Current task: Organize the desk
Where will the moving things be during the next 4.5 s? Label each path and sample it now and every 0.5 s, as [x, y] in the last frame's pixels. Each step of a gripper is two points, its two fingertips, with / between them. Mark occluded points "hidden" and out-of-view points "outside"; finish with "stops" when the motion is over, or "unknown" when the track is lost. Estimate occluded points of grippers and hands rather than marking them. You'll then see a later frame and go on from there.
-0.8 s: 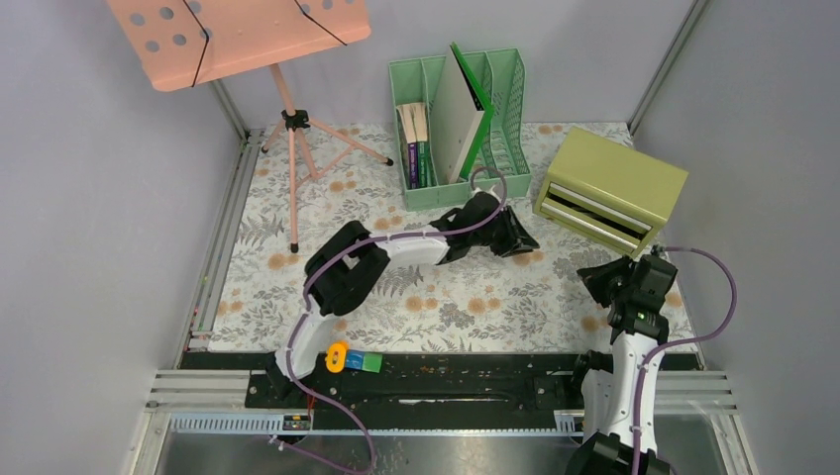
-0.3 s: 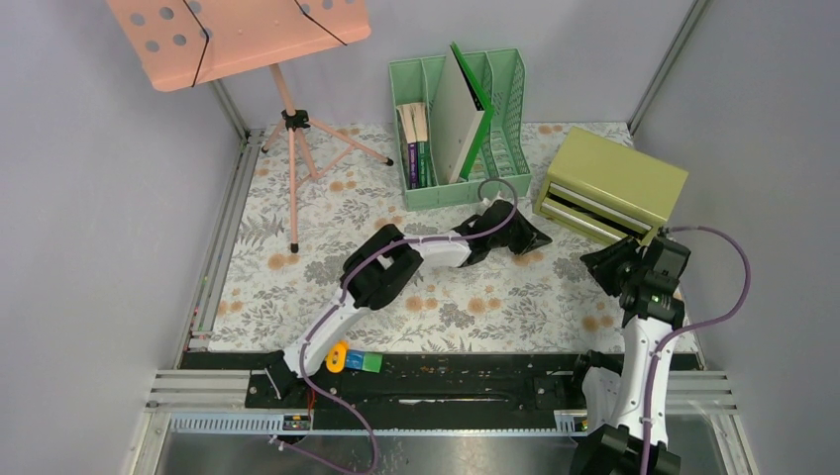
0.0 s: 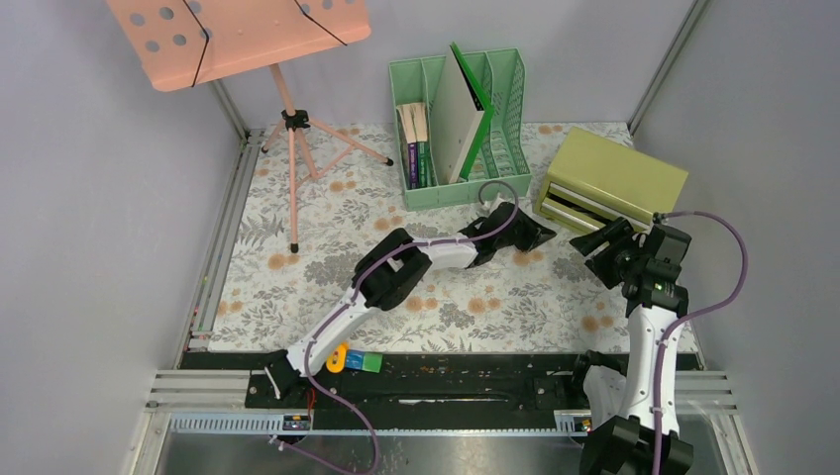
robot's left gripper: [553, 232]/[553, 232] [563, 217]/[563, 217] [566, 208]/[566, 208] [559, 216]/[559, 216] [539, 216]/[542, 212] [457, 200]/[467, 190] [327, 201]/[351, 182] [281, 237]/[320, 226] [274, 246]/[311, 236] [276, 228]/[313, 218]
robot's right gripper: [572, 240]/[586, 260] [564, 237]/[581, 258] [563, 237]/[580, 258] [563, 236]/[580, 257] [561, 235]/[579, 256] [558, 239]/[576, 260] [558, 243]/[580, 266] [580, 241]/[605, 265] [564, 233]/[597, 246] [558, 227]/[592, 235]

